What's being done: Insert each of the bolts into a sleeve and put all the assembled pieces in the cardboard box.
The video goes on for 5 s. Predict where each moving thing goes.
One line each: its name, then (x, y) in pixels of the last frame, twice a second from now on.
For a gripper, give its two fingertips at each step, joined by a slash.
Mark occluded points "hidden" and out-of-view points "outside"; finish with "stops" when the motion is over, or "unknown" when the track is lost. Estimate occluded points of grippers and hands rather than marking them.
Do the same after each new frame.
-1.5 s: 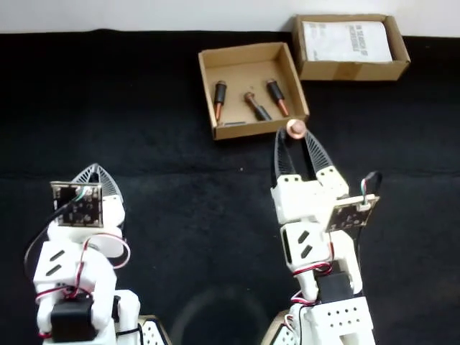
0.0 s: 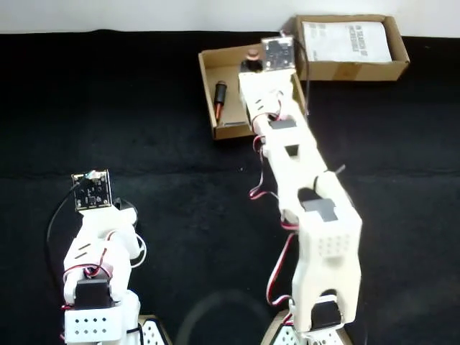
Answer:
copper bolt with black sleeve: (252, 65) (241, 92) (237, 99) stops
left gripper: (115, 201)/(119, 200) (115, 201)/(119, 200) (115, 201)/(119, 200) (115, 201)/(119, 200) (115, 201)/(119, 200) (115, 201)/(119, 200) (115, 201)/(119, 200) (125, 207)/(128, 207) (130, 233)/(134, 232) (132, 250)/(136, 250) (132, 250)/(136, 250)
right gripper: (244, 64)/(260, 63) (235, 89)/(254, 85) (237, 82)/(257, 79) (241, 71)/(258, 68) (251, 56)/(259, 54) (269, 42)/(276, 41) (291, 125)/(298, 124) (278, 185)/(283, 184) (269, 202)/(274, 201) (266, 217)/(270, 215) (268, 241)/(272, 239)

